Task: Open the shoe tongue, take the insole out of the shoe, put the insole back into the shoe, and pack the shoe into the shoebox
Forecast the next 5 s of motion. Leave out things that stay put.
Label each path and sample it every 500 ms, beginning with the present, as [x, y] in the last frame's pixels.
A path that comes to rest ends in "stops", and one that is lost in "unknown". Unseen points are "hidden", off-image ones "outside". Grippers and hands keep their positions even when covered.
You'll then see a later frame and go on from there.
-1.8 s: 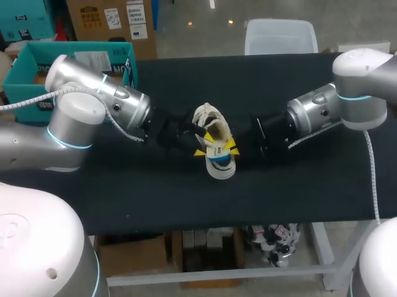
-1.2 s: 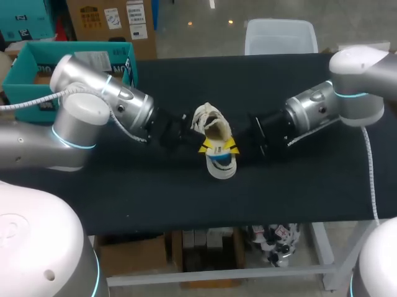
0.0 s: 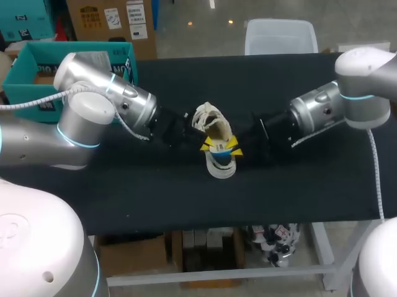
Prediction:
robot's left gripper: [210, 144] [210, 144] [210, 146] [211, 143] [212, 144] [205, 141] [182, 127] [163, 116] [160, 112] [160, 111] [166, 108]
robot's right gripper: [232, 150] [229, 150] [229, 149] [226, 146] [230, 152] [228, 155] [228, 157] [232, 162] [230, 160] [231, 140] [231, 133]

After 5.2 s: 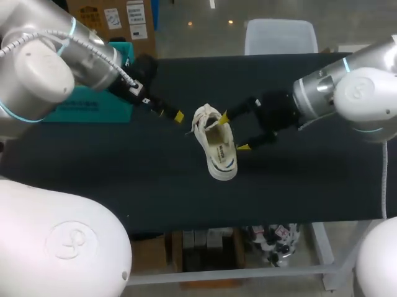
black and cream canvas shoe: [216, 142] [216, 142] [216, 142] [216, 142] [216, 142] [216, 142] [216, 142] [216, 142] [216, 142] [216, 142] [208, 137]
robot's left gripper: [168, 111] [170, 123] [168, 125] [155, 122] [153, 125] [157, 125] [168, 126] [185, 134] [197, 137] [205, 136] [198, 127]
robot's right gripper: [233, 135] [248, 132] [246, 136] [233, 147] [227, 157] [228, 162] [238, 148] [260, 144] [271, 141] [274, 138] [268, 129]

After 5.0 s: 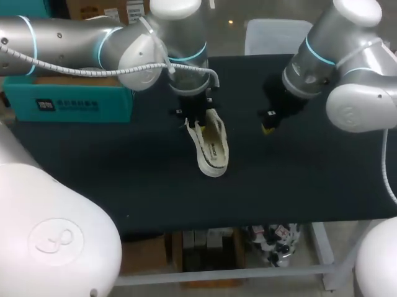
black and cream canvas shoe: [208, 137] [200, 117] [183, 98] [158, 81] [130, 64] [109, 57] [87, 50] [86, 53] [77, 61] [79, 70] [82, 74]
cream insole with blue underside: [210, 140] [201, 120] [183, 101] [157, 84] [128, 67] [107, 60] [86, 53] [85, 57] [77, 65] [78, 72] hidden
robot's left gripper: [198, 127] [188, 105] [173, 85] [146, 65] [115, 44] [85, 34] [72, 30] [80, 34] [73, 43] [76, 56] [81, 62]
robot's right gripper: [268, 129] [266, 125] [263, 118] [264, 112] [261, 114] stops

